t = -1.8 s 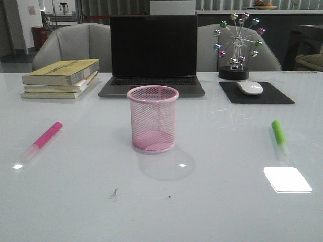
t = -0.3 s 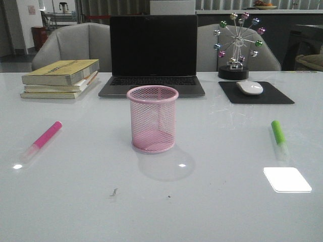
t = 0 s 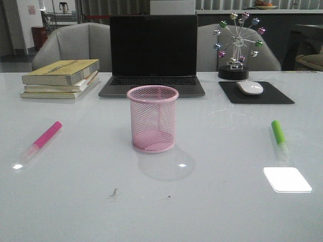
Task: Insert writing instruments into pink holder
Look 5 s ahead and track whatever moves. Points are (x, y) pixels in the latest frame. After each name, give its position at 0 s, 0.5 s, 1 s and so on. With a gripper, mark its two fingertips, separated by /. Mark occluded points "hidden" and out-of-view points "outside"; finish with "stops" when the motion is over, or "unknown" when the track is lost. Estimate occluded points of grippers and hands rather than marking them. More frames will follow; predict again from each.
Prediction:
green highlighter pen: (280, 140) (280, 140) (280, 140) (280, 140) (280, 140) (280, 140) (289, 140) (291, 138) (265, 74) (218, 26) (167, 42)
robot's right gripper: outside outside outside outside outside (290, 111)/(319, 112) (281, 145)/(308, 146) (285, 145)/(301, 145) (272, 114)/(287, 114) (209, 7)/(224, 9) (150, 42)/(165, 43)

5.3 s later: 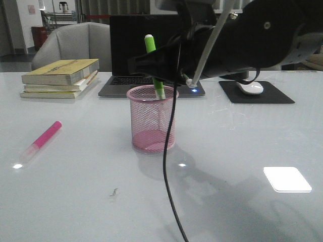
green highlighter pen: (155, 69) (151, 96) (152, 110) stops
robot's left gripper: outside outside outside outside outside outside (18, 80)/(43, 81) (28, 120)/(51, 121) (29, 136)/(52, 137) (29, 139)/(52, 141) (36, 144)/(46, 145)
robot's right gripper: (148, 74)/(161, 73) (145, 76)/(161, 75) (158, 38)/(181, 40) outside outside outside outside outside outside outside outside

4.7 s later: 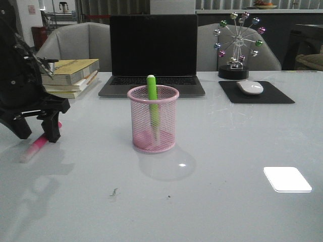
green highlighter pen: (154, 110) (154, 110) (154, 110) (154, 110) (154, 110) (158, 109) (161, 109) stops
pink highlighter pen: (41, 141) (35, 137) (74, 101) (112, 64) (146, 47) (149, 79) (151, 110) stops
robot's left gripper: (29, 141)/(52, 142) (36, 144)/(46, 144) (69, 85)/(78, 85) (119, 5)/(129, 3) (148, 47)/(159, 46) (150, 61)/(161, 60) (138, 36)/(159, 34) outside outside outside outside

